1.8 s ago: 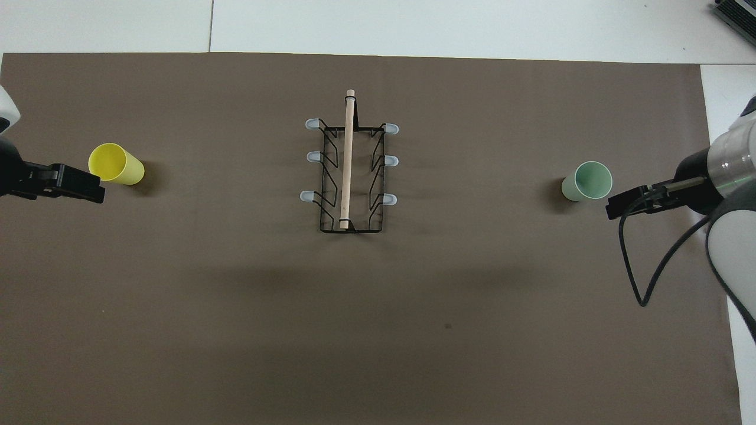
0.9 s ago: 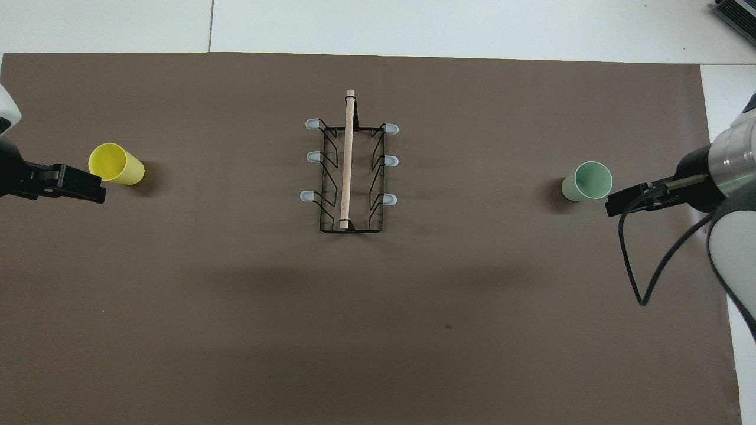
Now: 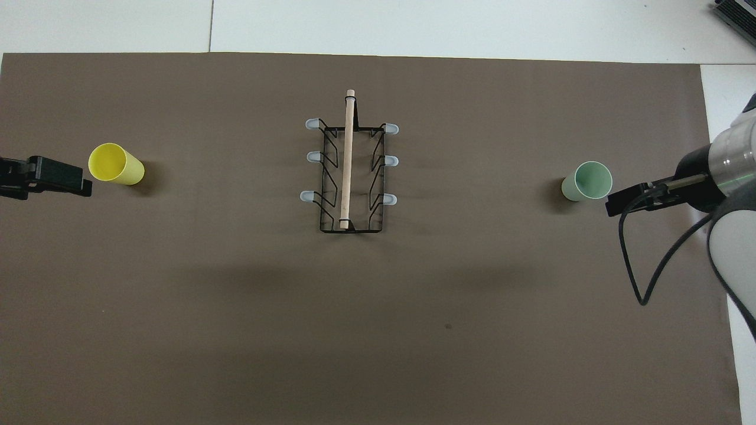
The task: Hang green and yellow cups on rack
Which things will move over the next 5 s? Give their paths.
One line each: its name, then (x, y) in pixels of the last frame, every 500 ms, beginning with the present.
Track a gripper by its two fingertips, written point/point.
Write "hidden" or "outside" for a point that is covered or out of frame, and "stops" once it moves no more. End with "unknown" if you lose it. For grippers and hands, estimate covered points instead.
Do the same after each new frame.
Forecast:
yellow cup: (116, 164) (116, 164) (116, 164) (116, 164) (116, 164) (116, 164) (116, 164) (116, 164) (121, 162) (129, 153) (131, 132)
robot's left gripper: (84, 188)/(24, 192) (85, 174)/(36, 199) (78, 150)/(52, 196) (74, 142)/(66, 191) (73, 141)/(72, 186) (72, 144)/(77, 186) (91, 146)/(102, 184) (105, 150)/(116, 188) (121, 148)/(132, 186) (137, 145)/(145, 172) (132, 118)/(140, 149)
robot's right gripper: (669, 199)/(613, 209) (669, 199)/(613, 209) (668, 199)/(612, 209) (671, 196)/(614, 206) (662, 179)/(606, 189) (635, 170)/(588, 190) (639, 175)/(603, 209) (633, 158)/(627, 207) (584, 152)/(592, 196) (571, 154)/(580, 196) (560, 165)/(566, 206)

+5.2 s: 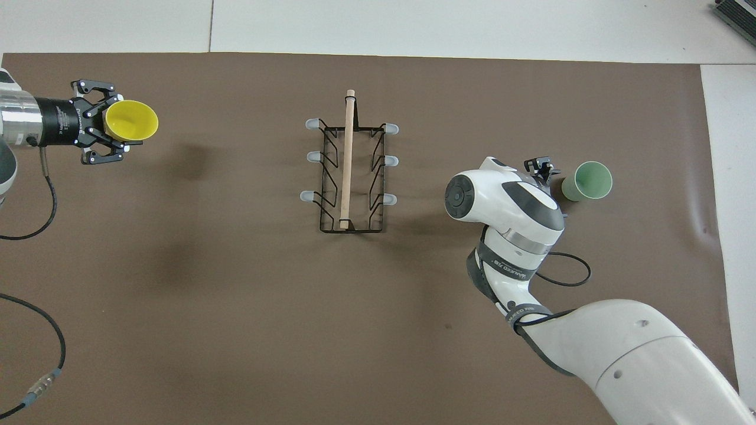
yellow cup: (130, 122) (149, 123) (188, 135) (243, 151) (286, 170) (300, 175) (295, 172) (292, 170) (289, 164) (298, 169) (302, 176)
pale green cup: (587, 182) (587, 182) (594, 180) (600, 179) (604, 175) (617, 173) (597, 177) (580, 165) (586, 164) (558, 168) (475, 166)
robot's left gripper: (133, 106)/(138, 139) (151, 94)/(144, 129) (187, 115)/(165, 146) (254, 130)/(223, 150) (302, 157)/(268, 167) (318, 162)/(283, 169) (311, 158)/(277, 165) (310, 157)/(276, 164) (307, 149)/(274, 156) (314, 155)/(282, 161) (319, 163)/(286, 170)
robot's right gripper: (557, 172)/(564, 211) (568, 168)/(581, 206) (582, 164)/(598, 200) (589, 170)/(600, 194) (591, 164)/(602, 187) (606, 164)/(609, 191) (588, 166)/(583, 195) (569, 152)/(559, 182) (568, 148)/(558, 180) (538, 146)/(526, 180) (462, 138)/(444, 168)

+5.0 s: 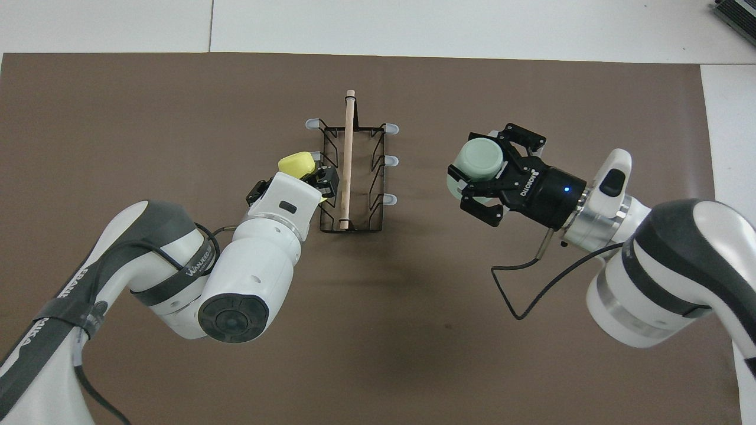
yellow cup: (302, 176) (305, 182) (305, 184) (309, 191) (312, 197) hidden (314, 201) stops
pale green cup: (476, 165) (425, 178) (399, 189) (380, 198) (379, 202) stops
robot's left gripper: (319, 163)/(287, 170) (321, 167)/(288, 175) (319, 169)/(287, 177) (319, 171)/(288, 183) (325, 181)/(295, 193) (331, 181)/(286, 200) (306, 176)/(254, 186) (222, 180)/(169, 181) (143, 188)/(84, 184) (99, 185)/(35, 181) (83, 188)/(19, 184)
robot's right gripper: (464, 138)/(446, 168) (418, 150)/(397, 177) (390, 165)/(369, 189) (374, 173)/(354, 197) (371, 180)/(352, 203) (372, 182)/(354, 204) (384, 183)/(356, 217) (405, 182)/(374, 215) (417, 183)/(386, 217) (432, 192)/(396, 228) (452, 167)/(418, 209)

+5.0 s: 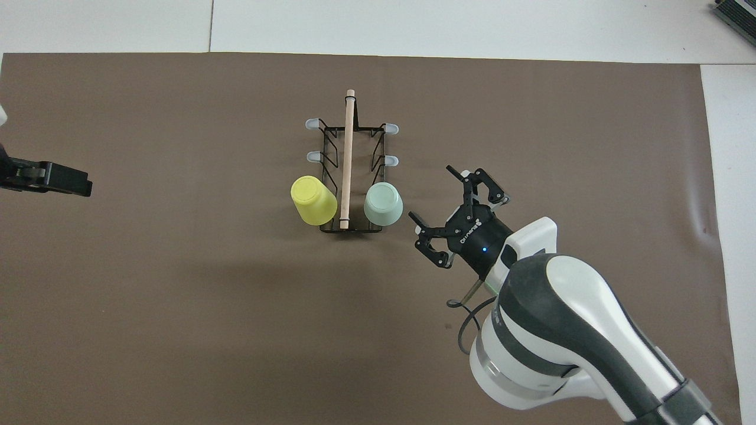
robot's right gripper: (451, 168)/(417, 210) (489, 134)/(460, 180) (492, 133)/(463, 179) (495, 128)/(465, 175) (498, 119)/(471, 168) (497, 128)/(481, 181) (517, 156)/(507, 208) (582, 174)/(553, 209) (639, 163)/(600, 195) (656, 133)/(616, 169) (670, 138)/(628, 172)

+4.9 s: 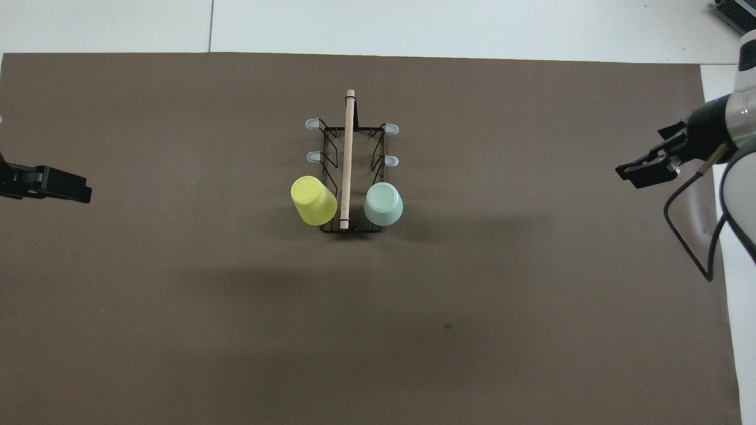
robot's right gripper: (665, 136)/(624, 171) (688, 157)/(640, 178) (687, 169)/(633, 180) (683, 169)/(628, 178) (674, 169)/(619, 179) (672, 171)/(617, 181) (689, 175)/(630, 187) (675, 179)/(613, 183) (671, 174)/(611, 178) (691, 170)/(631, 171) (690, 198)/(633, 202)

